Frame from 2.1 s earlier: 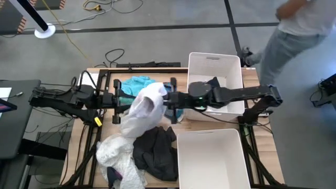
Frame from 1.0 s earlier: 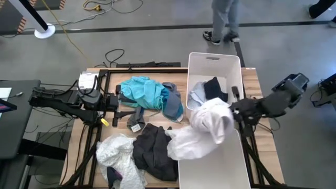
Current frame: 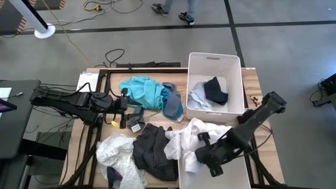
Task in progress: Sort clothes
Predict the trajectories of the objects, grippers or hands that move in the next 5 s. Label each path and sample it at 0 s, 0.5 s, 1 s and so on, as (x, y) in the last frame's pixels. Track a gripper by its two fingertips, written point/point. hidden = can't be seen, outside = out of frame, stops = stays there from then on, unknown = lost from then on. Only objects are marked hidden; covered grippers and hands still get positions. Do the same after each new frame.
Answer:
plain white shirt: (194, 144) (199, 142) (200, 142) (200, 145) stops
robot's left gripper: (142, 105)/(142, 113) (142, 105)/(142, 114) (141, 106)/(141, 114) (141, 106)/(140, 115) (140, 107)/(140, 115) (143, 110)/(142, 118) (145, 114)/(144, 122) (148, 115)/(147, 123) (150, 117)/(149, 125) (158, 124)/(157, 133) (169, 134)/(166, 145)
robot's right gripper: (199, 159)/(199, 159) (196, 163)/(196, 162) (196, 163)/(196, 160) (196, 170)/(194, 162) (205, 173)/(204, 165) (207, 171)/(206, 162) (205, 169)/(204, 160) (205, 169)/(204, 160) (204, 168)/(203, 159) (203, 166)/(202, 157) (202, 165)/(201, 157)

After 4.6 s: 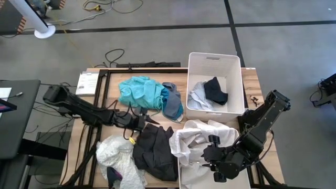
plain white shirt: (201, 147) (201, 147) (201, 147) (199, 147) (198, 146) (197, 147) (195, 148) (194, 148) (192, 147) (199, 149) (203, 151)
robot's left gripper: (160, 126)/(159, 134) (172, 133)/(169, 145) (176, 125)/(176, 134) (179, 126)/(179, 126) (177, 120)/(177, 120) (178, 126)/(178, 126) (179, 129)/(179, 129) (179, 133)/(179, 133) (174, 127)/(174, 131) (159, 120)/(158, 127) (155, 120)/(153, 126)
robot's right gripper: (203, 166)/(202, 157) (202, 165)/(201, 156) (202, 165)/(201, 156) (200, 162)/(200, 153) (194, 144)/(195, 135) (189, 131)/(191, 123) (187, 126)/(189, 118) (181, 126)/(181, 125) (188, 128)/(188, 128) (204, 147)/(204, 147) (210, 152)/(210, 152)

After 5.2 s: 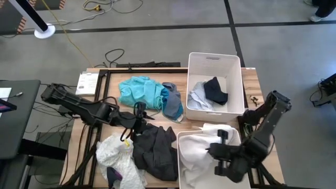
robot's left gripper: (154, 119)/(153, 126) (154, 120)/(152, 126) (154, 120)/(152, 126) (154, 120)/(152, 126) (154, 120)/(152, 126) (153, 120)/(151, 126) (142, 109)/(141, 116) (136, 112)/(134, 119) (139, 115)/(138, 122) stops
robot's right gripper: (205, 151)/(205, 151) (198, 148)/(198, 148) (195, 150)/(195, 149) (195, 153)/(196, 150) (194, 161)/(194, 155) (196, 160)/(195, 153) (198, 153)/(197, 146) (197, 150)/(196, 143) (192, 146)/(191, 140) (183, 137)/(183, 130) (175, 130)/(175, 124)

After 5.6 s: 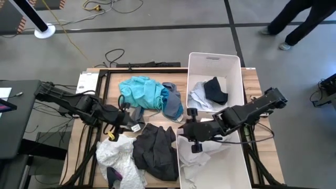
white textured garment: (121, 160) (121, 160) (121, 161) (122, 163) (129, 154) (135, 120) (139, 113) (143, 105) (147, 104) (156, 110) (173, 124)
black garment: (156, 153) (156, 153) (156, 153) (156, 153) (159, 149) (162, 143) stops
navy and purple socks: (113, 176) (113, 176) (113, 176) (113, 171) (116, 153) (113, 138) stops
robot's left gripper: (135, 125)/(132, 132) (125, 131)/(121, 144) (126, 142)/(122, 154) (123, 145)/(121, 148) (129, 123)/(129, 124) (131, 104)/(131, 106) (134, 99)/(134, 101) (136, 95)/(137, 97) (143, 105)/(144, 106) (145, 118)/(145, 120) (164, 137)/(163, 138)
robot's right gripper: (180, 135)/(179, 129) (182, 140)/(181, 133) (183, 141)/(182, 134) (183, 143)/(183, 136) (183, 142)/(182, 136) (176, 142)/(175, 136) (160, 135)/(159, 122) (143, 128)/(145, 115) (141, 113)/(141, 113) (150, 105)/(150, 105) (172, 121)/(172, 121)

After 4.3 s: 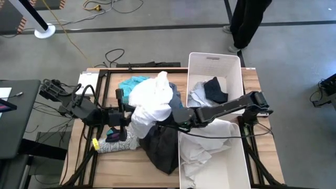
white textured garment: (149, 104) (166, 118) (184, 132) (197, 139) (201, 143) (203, 151) (201, 160) (202, 161) stops
robot's left gripper: (146, 112)/(146, 114) (154, 129)/(154, 131) (175, 146)/(174, 148) (187, 153)/(187, 154) (186, 154)/(182, 159) (185, 154)/(177, 163) (175, 151)/(166, 160) (156, 131)/(149, 141) (143, 134)/(137, 143) (151, 137)/(145, 145) (154, 140)/(148, 147)
robot's right gripper: (144, 109)/(144, 109) (162, 111)/(162, 111) (184, 142)/(184, 142) (201, 150)/(201, 150) (210, 162)/(210, 159) (222, 175)/(221, 167) (200, 152)/(200, 145) (200, 154)/(201, 148) (201, 159)/(202, 153) (201, 159)/(201, 153) (194, 161)/(192, 154)

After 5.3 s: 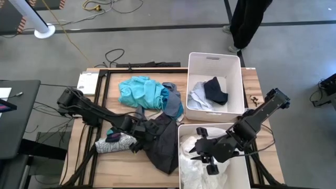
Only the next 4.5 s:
black garment: (161, 143) (160, 144) (156, 141) (148, 136) (139, 131) (139, 132) (138, 132) (137, 132) (136, 131) (134, 130)
robot's left gripper: (155, 140)/(149, 146) (150, 150)/(150, 150) (147, 145)/(147, 145) (139, 132)/(139, 132) (136, 127)/(136, 127) (137, 128)/(137, 128) (137, 128)/(136, 128) (138, 132)/(138, 133) (140, 133)/(139, 133) (139, 122)/(135, 127)
robot's right gripper: (191, 160)/(190, 153) (189, 156)/(188, 149) (183, 154)/(181, 147) (172, 161)/(168, 149) (159, 152)/(157, 138) (148, 139)/(147, 126) (143, 133)/(143, 116) (140, 134)/(140, 118) (139, 129)/(139, 124) (141, 128)/(141, 126)

